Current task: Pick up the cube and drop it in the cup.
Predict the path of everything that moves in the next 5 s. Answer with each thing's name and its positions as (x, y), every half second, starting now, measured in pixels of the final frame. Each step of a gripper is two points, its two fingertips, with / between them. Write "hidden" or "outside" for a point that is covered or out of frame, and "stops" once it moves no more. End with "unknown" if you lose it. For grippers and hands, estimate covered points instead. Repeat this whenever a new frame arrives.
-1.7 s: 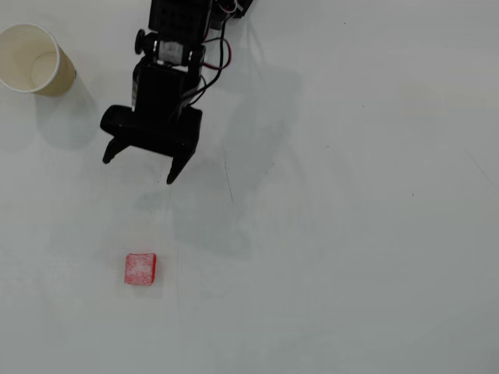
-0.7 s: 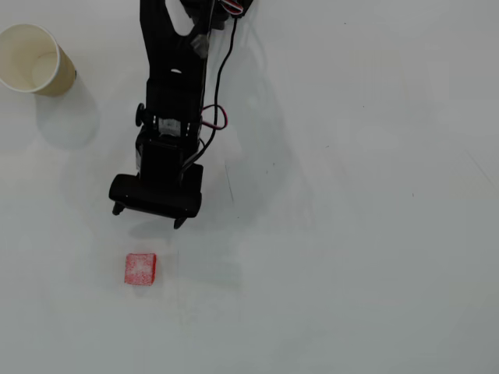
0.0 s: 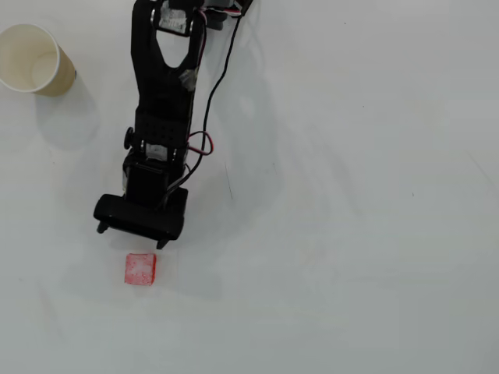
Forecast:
red cube: (140, 269) (141, 269) (141, 269) (141, 269) (141, 269) (139, 270) (134, 272) (135, 271) (130, 261) (124, 233) (106, 184)
gripper: (157, 252)/(104, 241) (153, 258)/(101, 246) (177, 263)/(125, 257) (171, 273)/(119, 265) (162, 278)/(110, 269) (154, 280)/(102, 270) (144, 290)/(122, 285) (144, 290)/(125, 286) (139, 282)/(120, 277) (134, 263)/(112, 257) (116, 210)/(92, 202)

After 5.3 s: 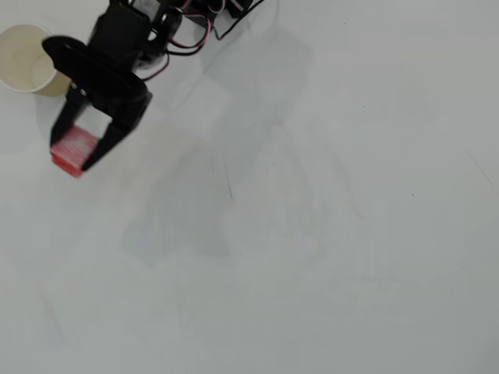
red cube: (75, 151) (26, 92) (13, 48) (25, 43) (32, 43) (36, 48) (40, 56) (42, 61) stops
gripper: (78, 176)/(55, 164) (19, 116)/(0, 97) (0, 71)/outside (19, 64)/(7, 44) (26, 63)/(14, 44) (22, 63)/(11, 44) (19, 69)/outside (9, 68)/outside (9, 73)/outside (62, 125)/(52, 117) (157, 154)/(146, 150)

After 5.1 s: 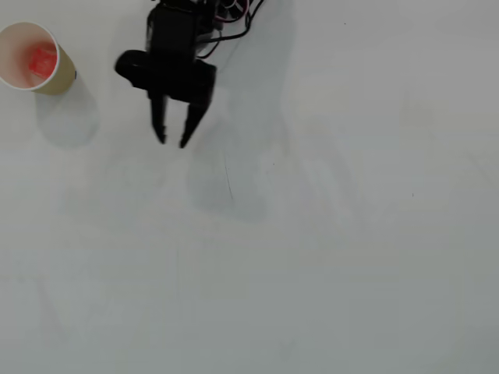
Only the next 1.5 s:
gripper: (176, 152)/(165, 149) (224, 124)/(220, 124) (228, 116)/(228, 116) (226, 99)/(226, 99)

